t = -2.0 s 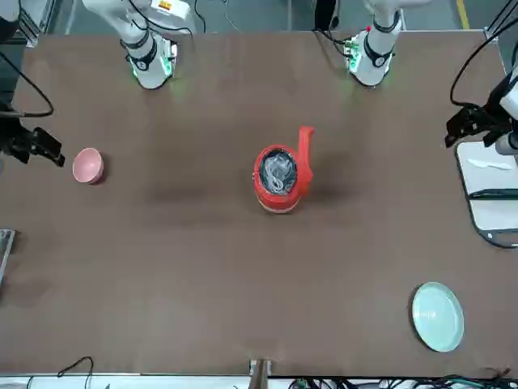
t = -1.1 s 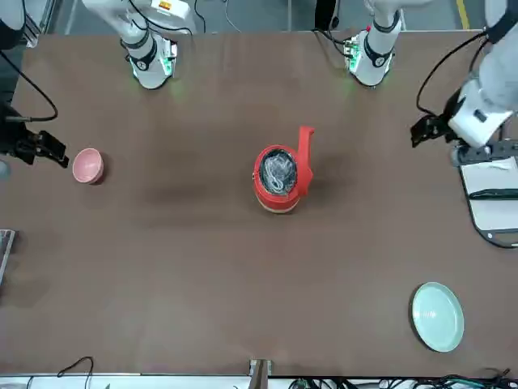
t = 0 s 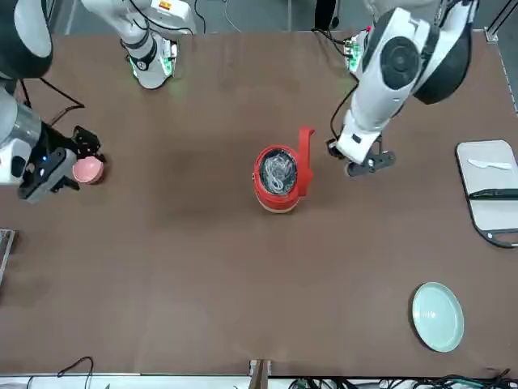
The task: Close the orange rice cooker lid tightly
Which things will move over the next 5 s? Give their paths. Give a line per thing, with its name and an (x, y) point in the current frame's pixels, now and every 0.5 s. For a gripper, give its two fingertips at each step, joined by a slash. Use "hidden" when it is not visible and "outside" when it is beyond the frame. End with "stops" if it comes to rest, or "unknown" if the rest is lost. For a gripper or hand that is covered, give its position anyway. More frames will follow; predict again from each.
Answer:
left gripper: (105, 160)/(79, 189) (129, 178)/(118, 210) (164, 193)/(158, 220) (202, 188)/(199, 214) (227, 176)/(224, 200) (239, 167)/(237, 189) (247, 160)/(246, 182) (252, 159)/(250, 181) (254, 160)/(251, 182) stops
right gripper: (331, 155)/(355, 157) (305, 149)/(325, 154) (287, 146)/(305, 154) (270, 156)/(290, 163) (267, 163)/(286, 170) (284, 169)/(306, 174) (335, 190)/(363, 186) (395, 188)/(428, 180) (434, 169)/(470, 165) (439, 159)/(477, 159) (439, 159)/(477, 159)

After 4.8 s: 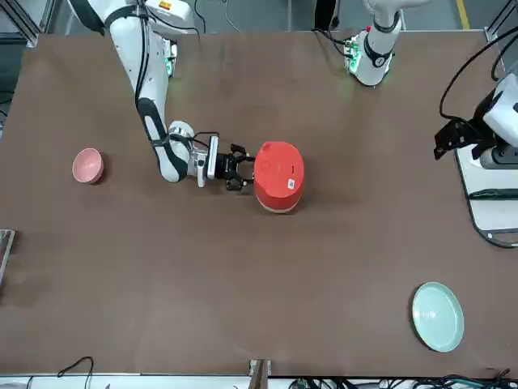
left gripper: (256, 160)/(254, 181) (256, 160)/(254, 181) (257, 159)/(255, 180) (258, 161)/(256, 178) (258, 163)/(257, 178) (258, 162)/(257, 179) (258, 160)/(257, 181) (257, 160)/(254, 186) (250, 167)/(246, 198) (227, 188)/(225, 220) (197, 213)/(195, 247)

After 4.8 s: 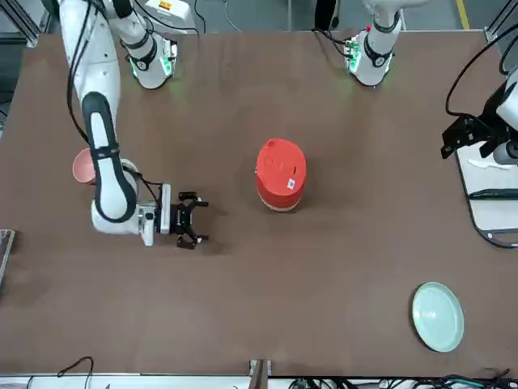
left gripper: (209, 204)/(209, 237) (180, 225)/(173, 261) (157, 242)/(143, 277) (154, 242)/(135, 266) (150, 242)/(125, 258) (144, 236)/(115, 249) (140, 229)/(108, 236) (135, 221)/(101, 226) (125, 190)/(91, 196) (118, 173)/(84, 180) (106, 159)/(71, 163)
right gripper: (444, 159)/(482, 158) (444, 159)/(482, 158) (443, 159)/(482, 158) (443, 157)/(482, 157) (445, 150)/(484, 149) (453, 137)/(494, 135) (457, 132)/(498, 129) (459, 125)/(500, 122) (462, 126)/(503, 122) (472, 125)/(512, 120) (465, 133)/(504, 128)

